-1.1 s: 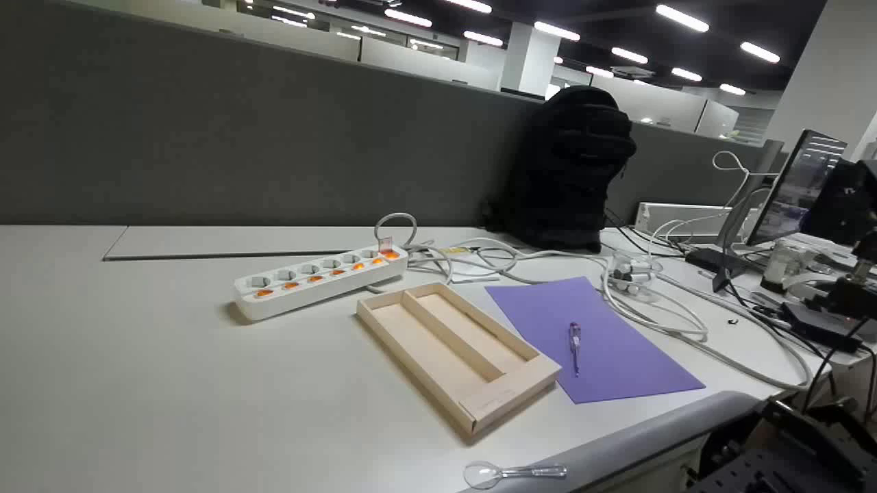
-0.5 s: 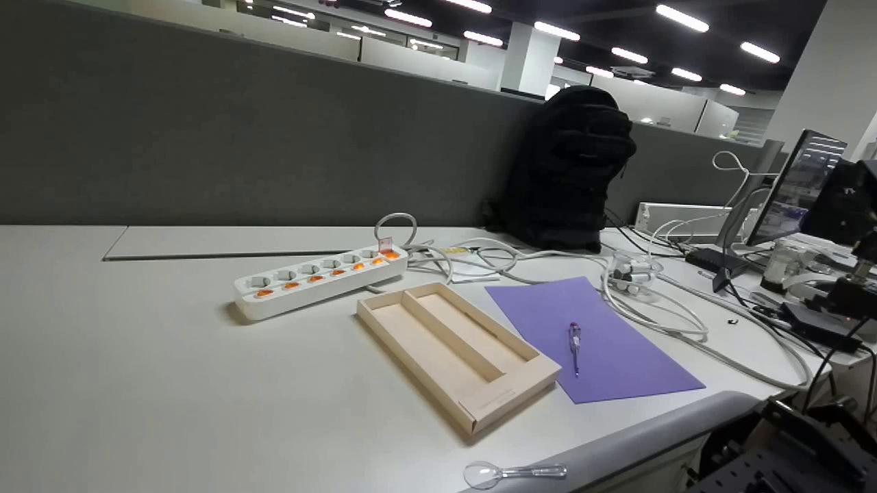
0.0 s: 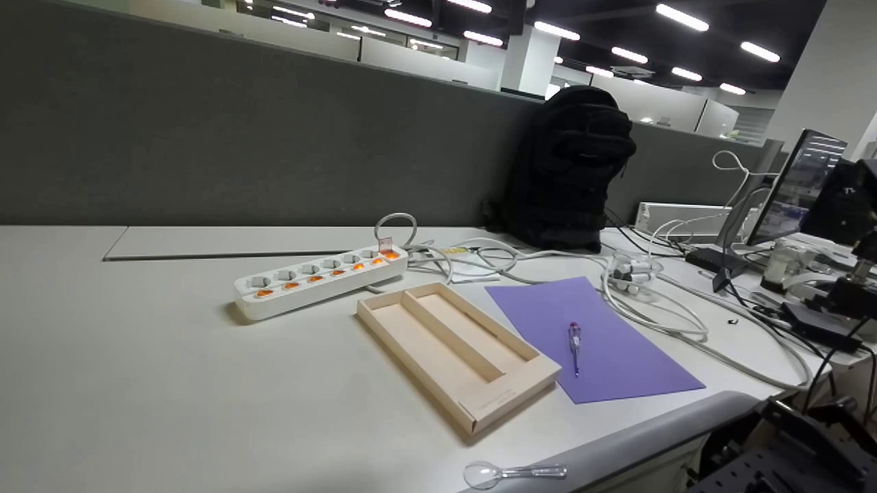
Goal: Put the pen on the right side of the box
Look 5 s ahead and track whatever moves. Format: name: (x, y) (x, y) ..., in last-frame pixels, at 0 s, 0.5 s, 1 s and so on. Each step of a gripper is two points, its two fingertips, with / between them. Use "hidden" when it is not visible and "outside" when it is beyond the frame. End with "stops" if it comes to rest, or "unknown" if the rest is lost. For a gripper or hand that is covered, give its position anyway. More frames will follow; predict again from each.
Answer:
black robot gripper: outside (508, 116)/(573, 130) (530, 149)/(600, 167) (538, 173)/(603, 192) (551, 218)/(611, 233) (550, 265)/(607, 285) (548, 299)/(606, 320) (556, 313)/(614, 335) (559, 316)/(616, 339) (558, 316)/(609, 335) (556, 316)/(591, 329)

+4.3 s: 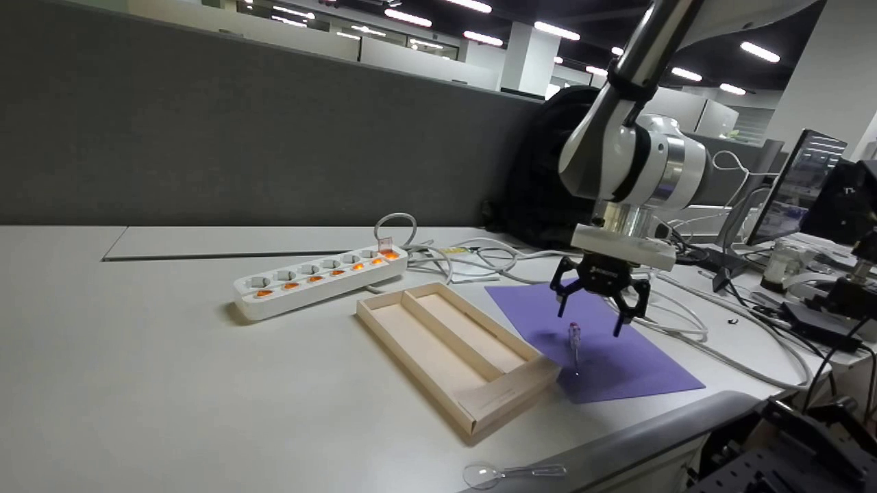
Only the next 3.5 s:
clear pen with red cap: (575, 346) (570, 337) (564, 328) (545, 309) (506, 283) (489, 296) (472, 309) (460, 318)
black robot gripper: (559, 316)/(615, 337) (557, 316)/(597, 331) (555, 316)/(578, 325) (538, 303)/(551, 308) (500, 278)/(515, 285) (484, 290)/(504, 300) (467, 302)/(494, 315) (456, 310)/(486, 325)

